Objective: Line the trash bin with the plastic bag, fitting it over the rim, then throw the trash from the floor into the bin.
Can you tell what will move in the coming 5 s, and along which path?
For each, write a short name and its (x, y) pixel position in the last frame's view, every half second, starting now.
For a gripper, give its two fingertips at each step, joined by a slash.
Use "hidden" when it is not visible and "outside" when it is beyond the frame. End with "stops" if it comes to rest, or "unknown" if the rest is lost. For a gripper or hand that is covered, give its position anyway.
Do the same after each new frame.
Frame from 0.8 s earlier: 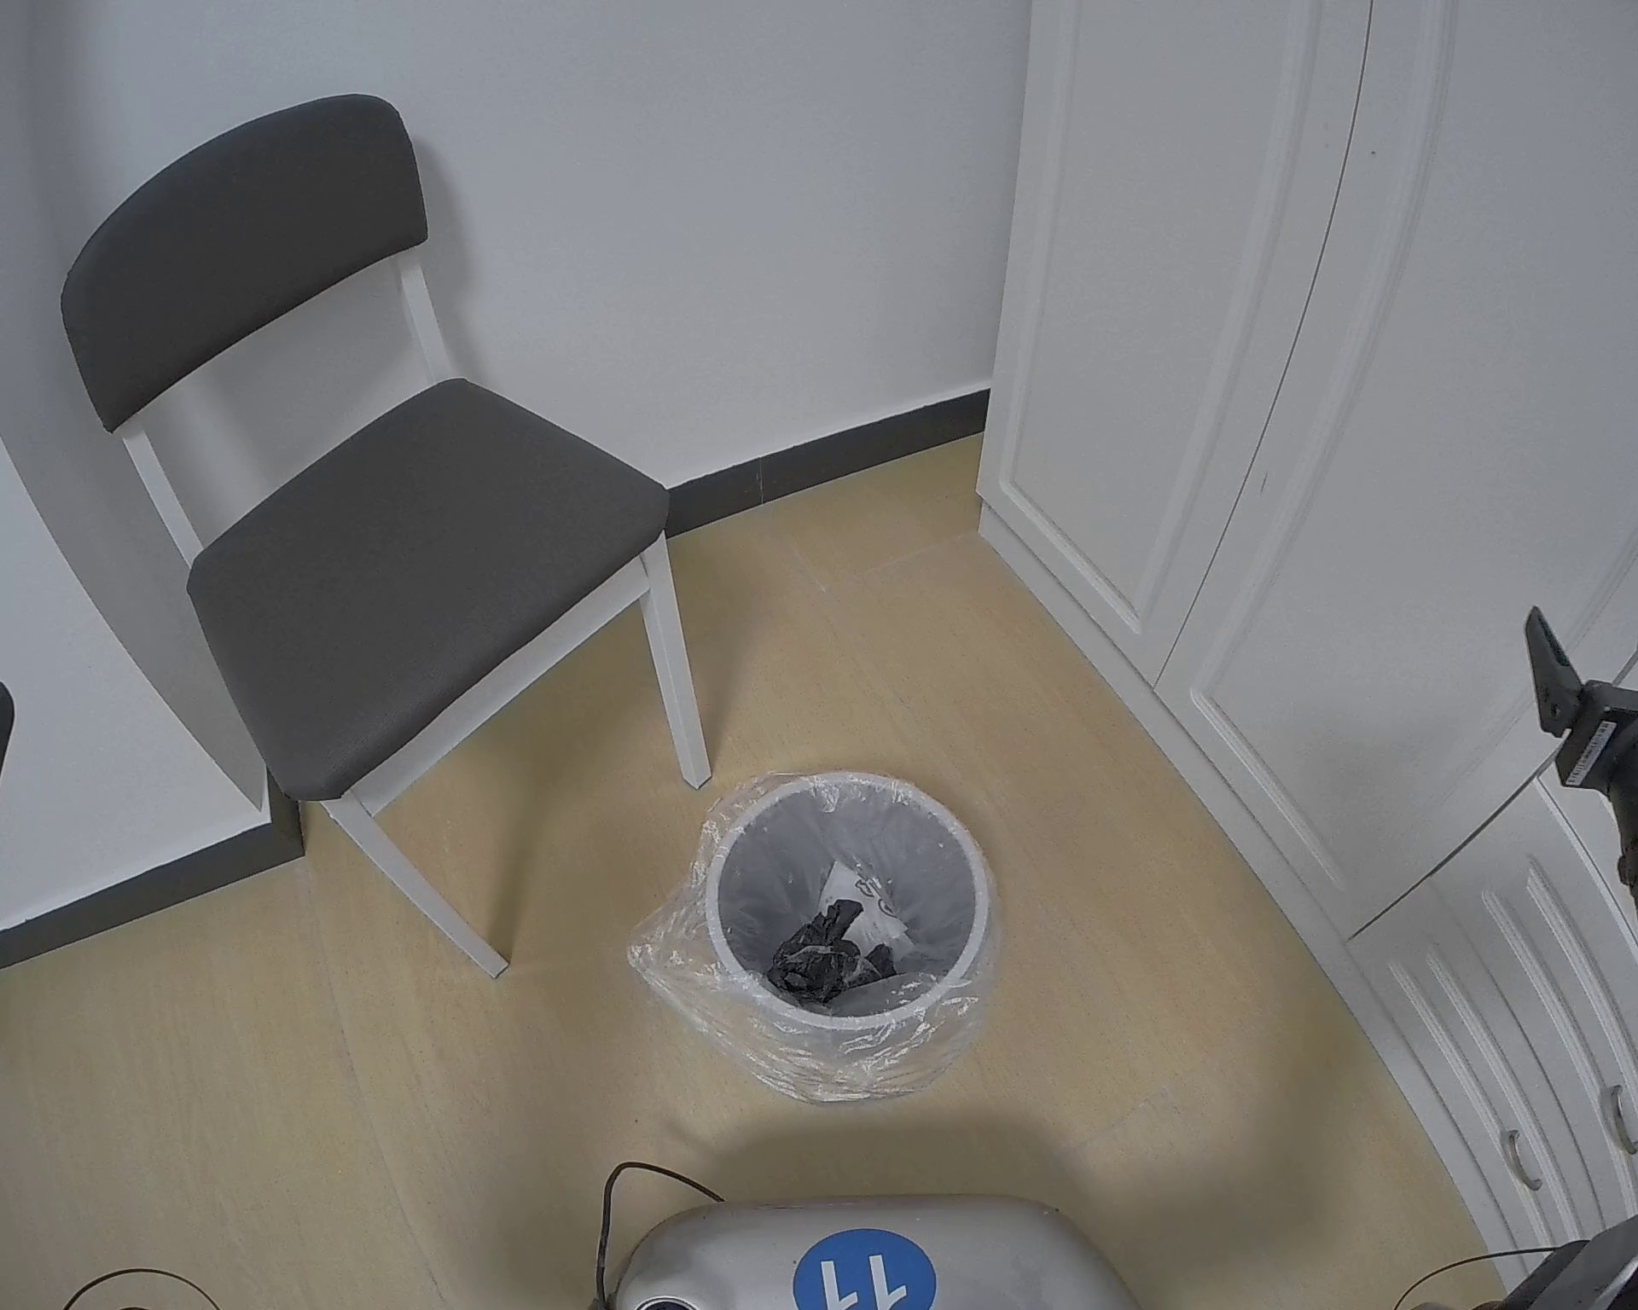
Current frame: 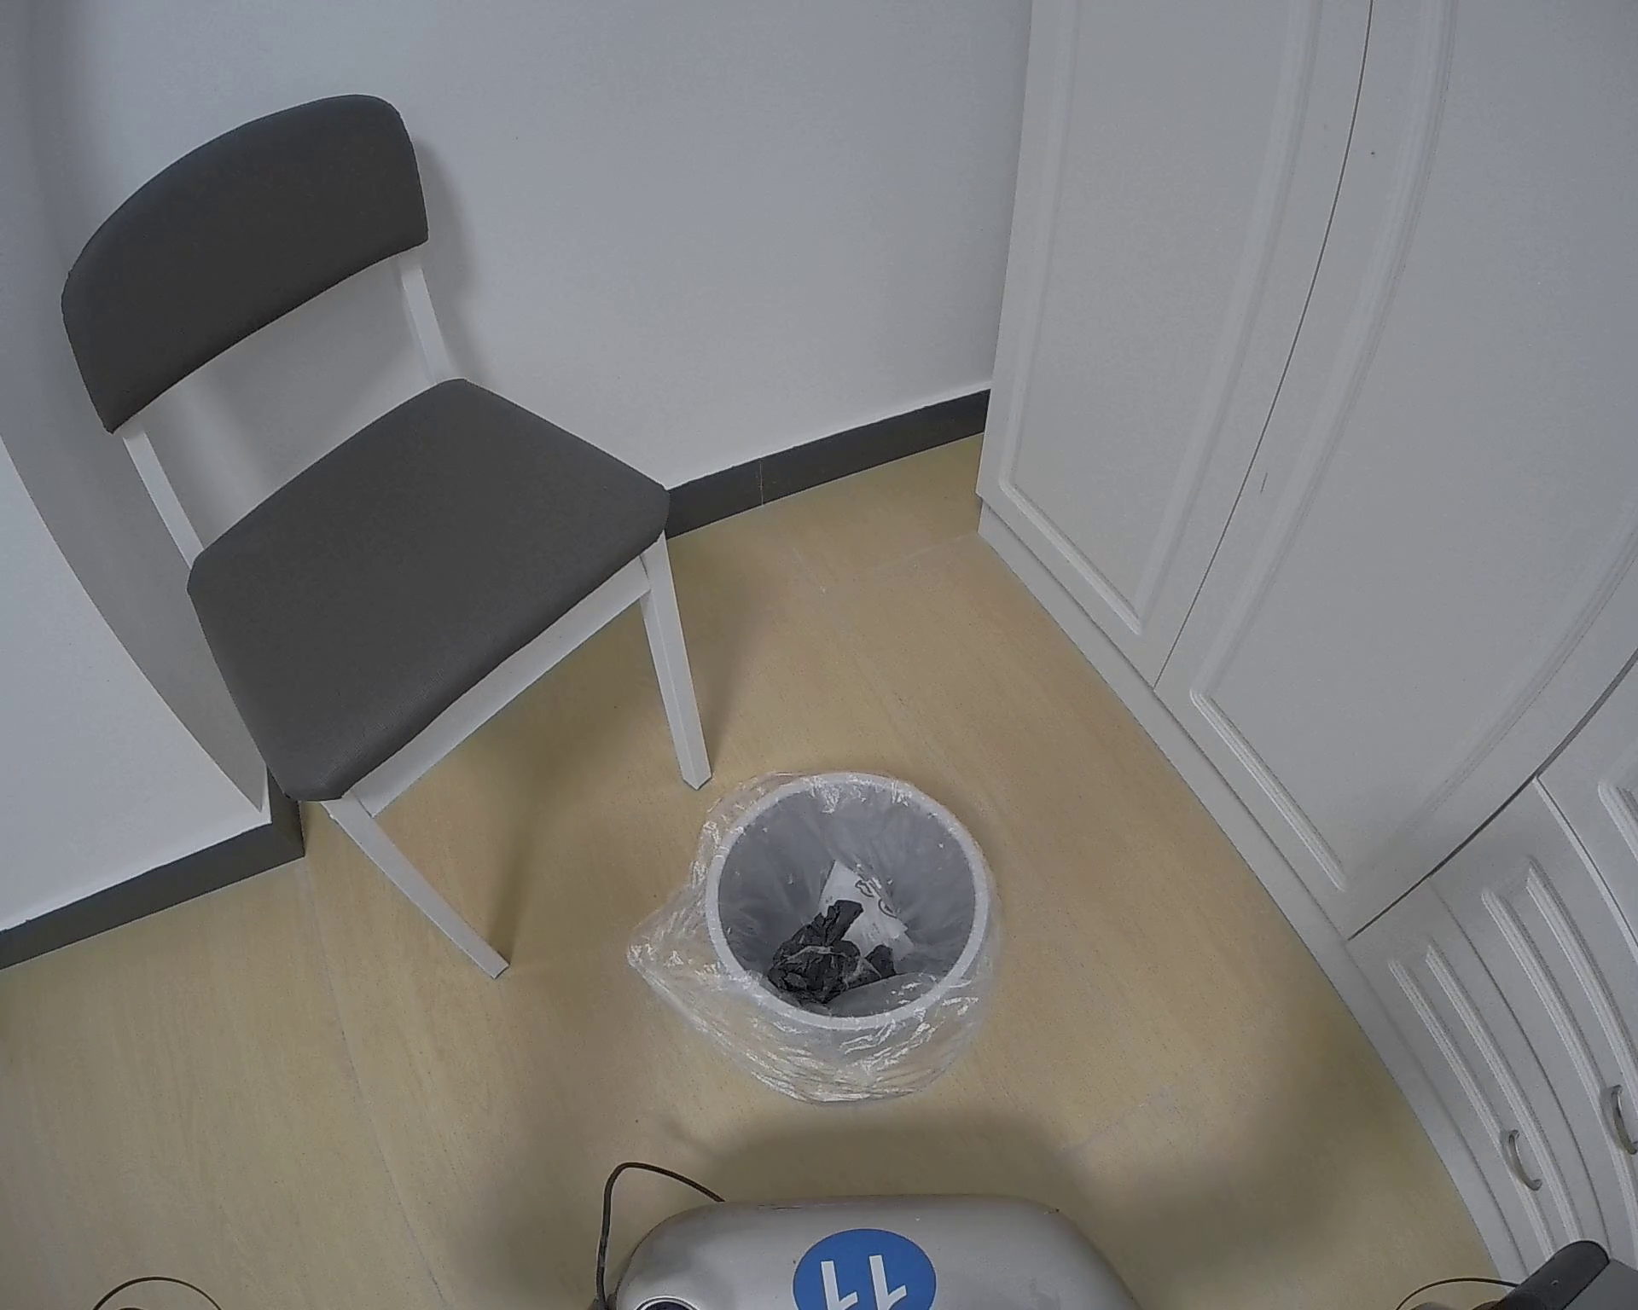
robot's left gripper: outside outside outside outside (17, 1070)/(119, 1101) (50, 1085)/(156, 1130) (75, 1099)/(192, 1161) stops
robot's right gripper: outside outside outside outside outside outside outside (1571, 1068)/outside (1541, 1097)/(1631, 1034) (1544, 1094)/(1629, 1036) (1526, 1115)/(1618, 1038)

